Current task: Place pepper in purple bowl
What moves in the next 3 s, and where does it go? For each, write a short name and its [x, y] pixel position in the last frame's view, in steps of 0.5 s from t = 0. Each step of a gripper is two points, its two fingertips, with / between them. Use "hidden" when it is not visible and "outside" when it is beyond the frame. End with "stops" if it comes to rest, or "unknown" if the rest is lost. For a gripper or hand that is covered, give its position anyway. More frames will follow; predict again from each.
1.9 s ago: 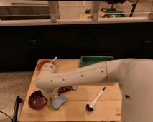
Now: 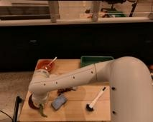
green pepper: [42, 111] [41, 115] [37, 108] [35, 104] [36, 103] [36, 101] [41, 103]
robot's right gripper: [40, 106]/[39, 106] [39, 109]/[38, 109] [36, 104]/[35, 104] [33, 100]/[32, 100] [38, 99]/[28, 100] [44, 97]/[23, 99] [44, 94]/[23, 95]

